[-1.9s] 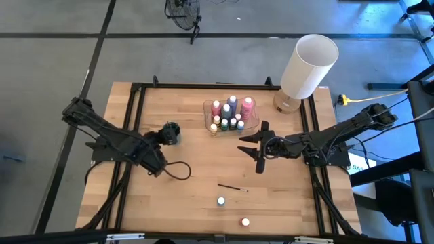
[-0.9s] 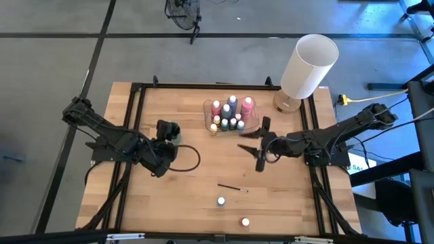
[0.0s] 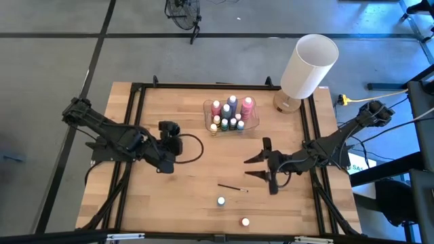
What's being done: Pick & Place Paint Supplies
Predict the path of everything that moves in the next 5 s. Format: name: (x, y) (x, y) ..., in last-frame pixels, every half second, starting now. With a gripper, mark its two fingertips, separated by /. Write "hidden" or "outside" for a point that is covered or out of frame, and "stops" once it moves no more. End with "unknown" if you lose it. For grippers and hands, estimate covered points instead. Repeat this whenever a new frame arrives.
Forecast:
robot's left gripper: (182, 140)/(182, 150) (192, 164)/(190, 173) (196, 161)/(194, 171) (201, 150)/(199, 159) (201, 144)/(199, 153) (187, 152)/(186, 161) (178, 163)/(177, 172) (185, 166)/(183, 175) (189, 173)/(186, 182) (191, 175)/(187, 184) (191, 176)/(187, 185)
robot's right gripper: (245, 173)/(244, 163) (246, 179)/(244, 169) (249, 189)/(246, 175) (253, 198)/(250, 180) (250, 212)/(253, 199) (254, 214)/(262, 205) (249, 215)/(258, 207) (246, 222)/(253, 212) stops

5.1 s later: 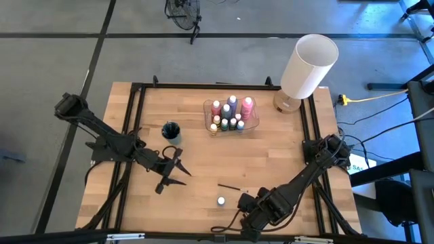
robot's right gripper: (248, 224)/(253, 212) (245, 229)/(249, 217) (244, 233)/(250, 217) (241, 232)/(247, 215) (244, 227)/(250, 211) stops

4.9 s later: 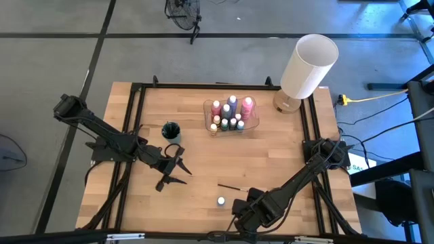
robot's right gripper: (243, 227)/(247, 209) (244, 228)/(247, 210) (245, 231)/(248, 213) (243, 230)/(245, 212) (243, 230)/(245, 213) (243, 227)/(244, 215) (243, 225)/(244, 218) (241, 224)/(243, 218) (241, 225)/(244, 219) (242, 222)/(246, 216) (241, 194)/(244, 188)

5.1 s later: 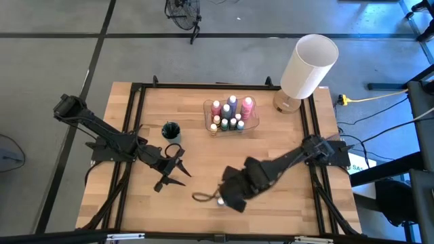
robot's right gripper: (239, 189)/(242, 182) (232, 168)/(234, 161) (231, 151)/(232, 144) (232, 144)/(232, 137) (233, 148)/(232, 141) (244, 144)/(244, 136) (256, 140)/(256, 133) (256, 138)/(257, 131) (256, 138)/(258, 131) (249, 138)/(251, 131) (249, 126)/(250, 119)

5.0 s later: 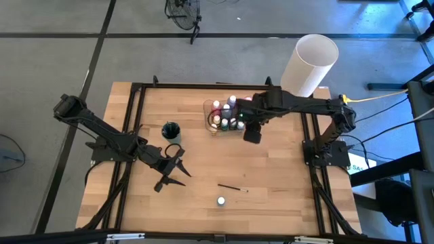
robot's right gripper: (249, 126)/(250, 119) (250, 121)/(251, 115) (249, 121)/(251, 115) (248, 119)/(250, 114) (248, 125)/(250, 119) (247, 126)/(249, 121) (247, 127)/(249, 122) (247, 129)/(250, 122) (250, 130)/(254, 121) (250, 127)/(255, 118) (250, 145)/(256, 135)

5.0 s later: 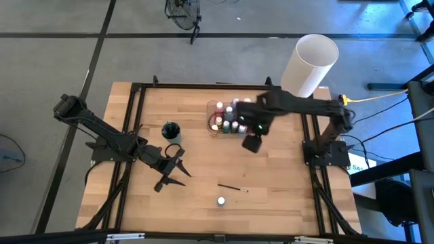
robot's left gripper: (191, 177)/(186, 185) (191, 177)/(186, 185) (191, 177)/(186, 185) (191, 177)/(186, 185) (194, 174)/(189, 182) (195, 171)/(191, 180) (191, 181)/(185, 189) (202, 154)/(201, 162) (210, 149)/(209, 159) (214, 174)/(210, 183) (214, 183)/(210, 192)
robot's right gripper: (250, 145)/(256, 135) (263, 166)/(266, 152) (266, 173)/(271, 159) (265, 171)/(271, 158) (290, 156)/(292, 140) (301, 180)/(294, 166) (299, 193)/(291, 180) (299, 196)/(291, 184) stops

